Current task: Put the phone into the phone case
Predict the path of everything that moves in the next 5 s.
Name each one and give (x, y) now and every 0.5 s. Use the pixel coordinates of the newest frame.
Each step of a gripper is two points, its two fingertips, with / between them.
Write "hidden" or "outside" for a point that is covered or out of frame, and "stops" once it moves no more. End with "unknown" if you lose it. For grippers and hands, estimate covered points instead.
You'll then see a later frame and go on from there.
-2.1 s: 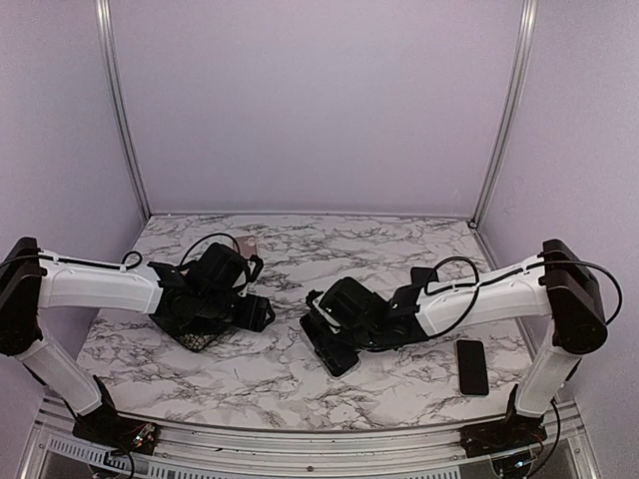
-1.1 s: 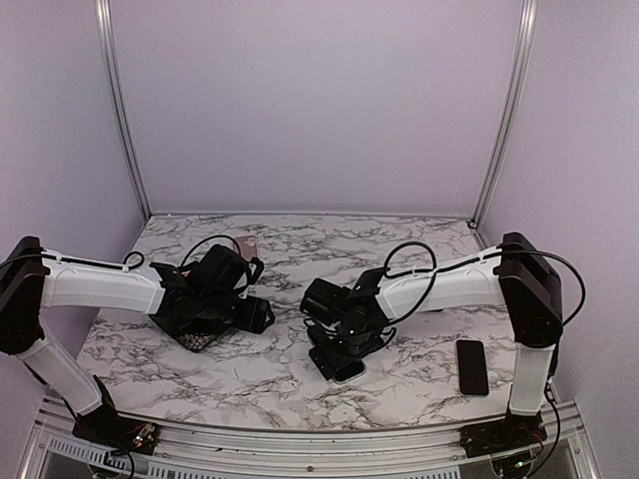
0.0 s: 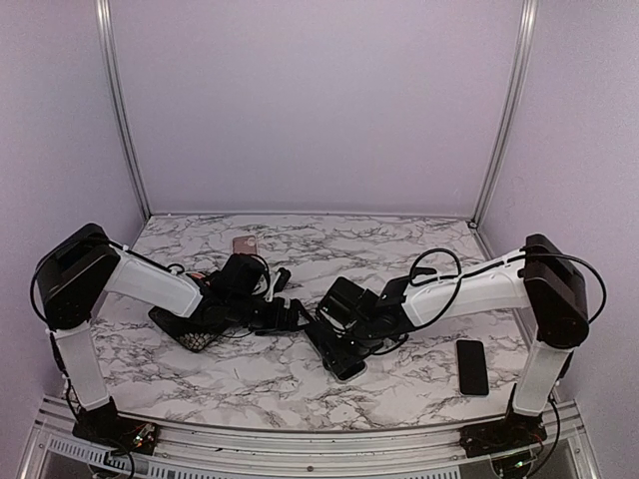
black phone (first): (335, 352) (334, 348) (331, 346) (324, 345) (322, 356) (323, 356) (321, 359) (320, 361) (322, 363) (322, 359) (327, 340)
clear phone case: (335, 353) (334, 350) (331, 347) (324, 345) (322, 356) (323, 356) (321, 359) (320, 361) (322, 363) (322, 359) (327, 340)
robot's left gripper: (287, 327)/(314, 323) (306, 333)/(322, 328) (324, 330)/(328, 329) (318, 330)/(321, 333) (319, 346)/(321, 352) (322, 345)/(324, 355) (320, 350)/(322, 360) (306, 335)/(314, 363) (309, 346)/(311, 357) (310, 346)/(312, 351) (314, 324)/(316, 330)
robot's right gripper: (326, 365)/(352, 350) (327, 362)/(352, 348) (326, 357)/(351, 342) (341, 339)/(366, 313) (340, 347)/(347, 313) (336, 356)/(338, 335) (332, 345)/(333, 338) (333, 345)/(333, 342) (337, 347)/(336, 344) (333, 355)/(331, 332) (324, 352)/(324, 344)

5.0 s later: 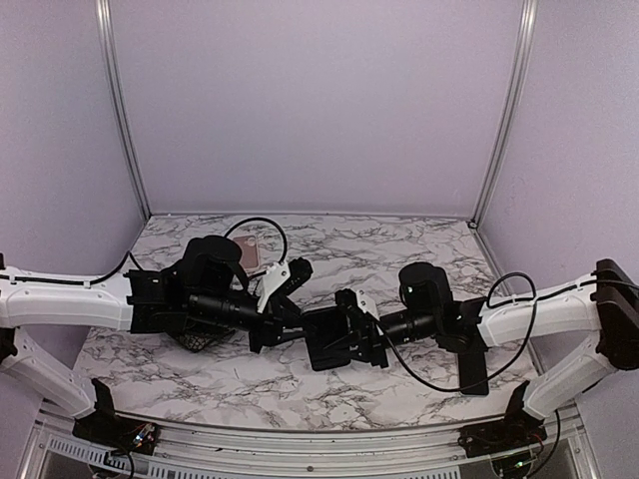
black phone (first): (327, 338) (334, 313) (337, 261) (333, 260) (326, 257) (324, 263) (319, 272) (316, 280) (316, 283) (321, 286) (324, 286)
clear phone case: (327, 338) (334, 311) (337, 259) (333, 258) (326, 256) (324, 261) (319, 271) (316, 280) (316, 283) (321, 286) (324, 286)
robot's left gripper: (313, 325)/(315, 331) (298, 274)/(307, 313) (310, 298)/(310, 301) (320, 297)/(320, 301) (315, 296)/(315, 299) (313, 297)/(314, 301) (309, 251)/(313, 269) (315, 255)/(316, 261) (316, 259)/(317, 262) (325, 267)/(326, 270) (327, 266)/(327, 270)
robot's right gripper: (324, 351)/(324, 346) (328, 327)/(327, 324) (324, 280)/(323, 276) (318, 282)/(318, 278) (331, 296)/(328, 274) (327, 292)/(327, 289) (323, 307)/(322, 303) (322, 311)/(322, 307) (325, 311)/(321, 281) (338, 281)/(333, 237) (330, 276)/(326, 246)

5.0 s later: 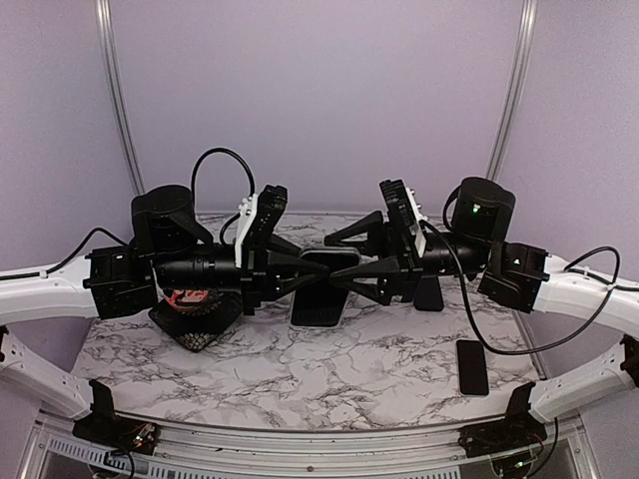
black phone (first): (324, 286) (323, 285) (323, 286) (318, 277) (327, 283) (343, 274) (365, 285) (374, 301) stops
clear phone case: (324, 286) (323, 285) (323, 286) (318, 277) (327, 283) (343, 274) (365, 285) (374, 301) (374, 305) stops
robot's left gripper: (327, 266)/(327, 270) (325, 265)/(325, 269) (325, 268)/(326, 272) (319, 253)/(319, 257) (327, 256)/(328, 259) (309, 220)/(330, 254) (252, 226)/(295, 236) (256, 256)/(296, 264) (249, 263)/(288, 270) (241, 254)/(280, 259) (238, 243)/(274, 243)
robot's right gripper: (330, 278)/(325, 244) (339, 284)/(334, 255) (342, 270)/(341, 265) (331, 307)/(328, 281) (328, 293)/(326, 284) (333, 282)/(333, 279) (376, 288)/(378, 288) (374, 297)/(376, 298) (381, 297)/(389, 300) (394, 267)/(410, 267) (410, 249)/(428, 247)

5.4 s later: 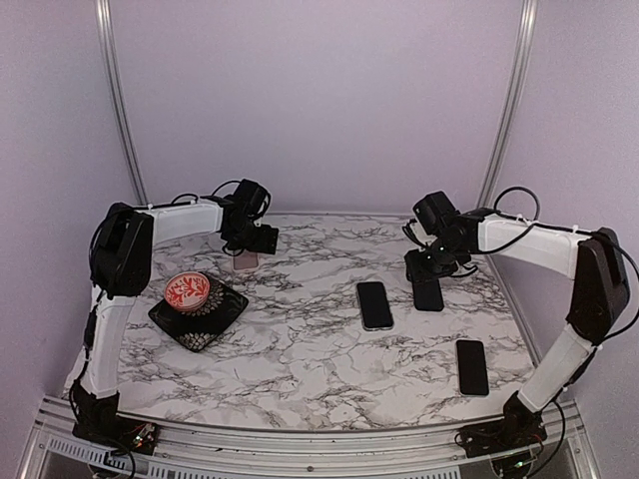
pink phone case: (246, 252) hidden (266, 275) (295, 332) (302, 352) (303, 355) stops
robot's left gripper: (245, 245)/(274, 248) (260, 262)/(264, 262) (274, 288)/(275, 288) (293, 356)/(294, 356) (301, 366)/(317, 378) (260, 333)/(269, 338) (278, 365)/(285, 371) (284, 338)/(303, 352) (275, 325)/(303, 347) stops
robot's right gripper: (409, 276)/(427, 272) (413, 282)/(432, 278) (412, 282)/(431, 278) (394, 262)/(413, 258) (364, 315)/(382, 309) (342, 353)/(343, 353) (333, 337)/(333, 337) (431, 317)/(468, 316) (449, 351)/(485, 353) (451, 363)/(488, 365) (447, 366)/(473, 366)

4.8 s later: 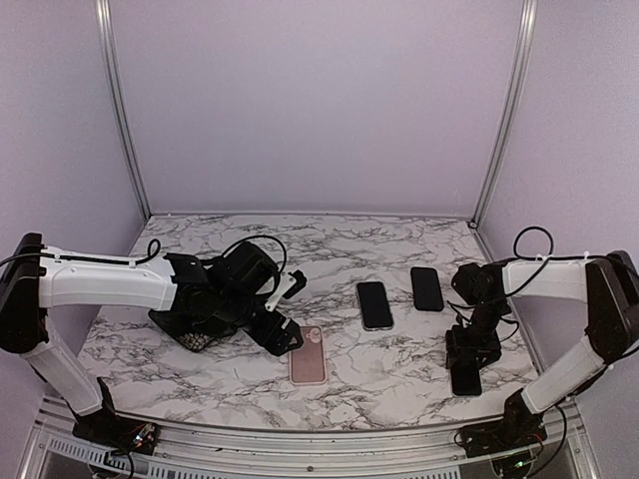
pink phone case: (308, 354) (308, 354) (311, 356) (318, 358) (318, 358) (319, 357) stops
black phone (second): (463, 367) (445, 363) (402, 342) (355, 329) (314, 348) (318, 352) (320, 355) stops
robot's left gripper: (273, 322)/(301, 344) (271, 325)/(298, 346) (274, 360)/(287, 373) (288, 360)/(300, 371) (238, 314)/(259, 319) (236, 313)/(257, 318) (235, 312)/(256, 317) (235, 312)/(256, 317) (235, 312)/(256, 317) (240, 320)/(263, 325) (270, 327)/(296, 322)
robot's right gripper: (449, 366)/(477, 367) (435, 363)/(461, 362) (374, 331)/(401, 328) (346, 320)/(374, 316) (297, 349)/(324, 336) (303, 351)/(330, 337) (304, 358)/(331, 344) (307, 368)/(340, 350) (315, 379)/(347, 361) stops

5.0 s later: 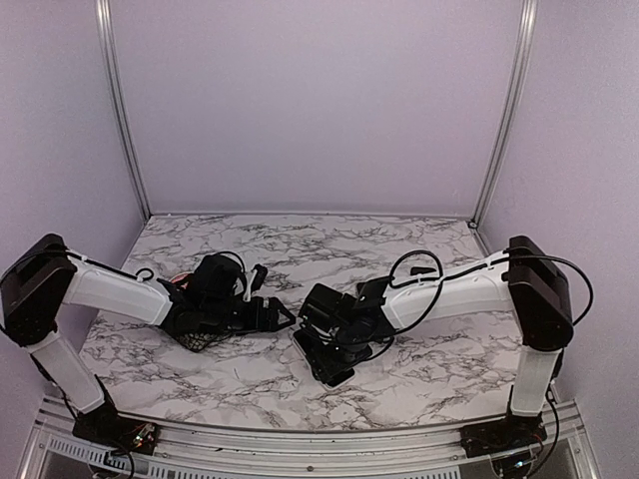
pink phone case: (323, 358) (323, 355) (323, 352) (323, 348) (325, 347) (337, 348) (340, 349) (336, 351) (329, 355) (328, 358) (329, 363)
black phone (second): (323, 357) (323, 354) (322, 350) (321, 346) (324, 345) (335, 351) (337, 353) (333, 355) (326, 358) (326, 361) (327, 366)
robot's left gripper: (268, 325)/(294, 320) (293, 337)/(308, 328) (298, 339)/(308, 332) (304, 333)/(309, 329) (311, 326)/(316, 326) (330, 335)/(334, 341) (332, 335)/(335, 342) (325, 340)/(327, 347) (324, 340)/(326, 348) (318, 332)/(328, 356) (297, 325)/(307, 360)
robot's right gripper: (317, 375)/(343, 360) (316, 372)/(343, 358) (312, 365)/(338, 352) (309, 362)/(336, 351) (317, 348)/(349, 333) (358, 333)/(375, 309) (352, 355)/(357, 337) (339, 356)/(339, 351) (330, 361)/(331, 353) (328, 361)/(328, 357) (332, 371)/(332, 367)

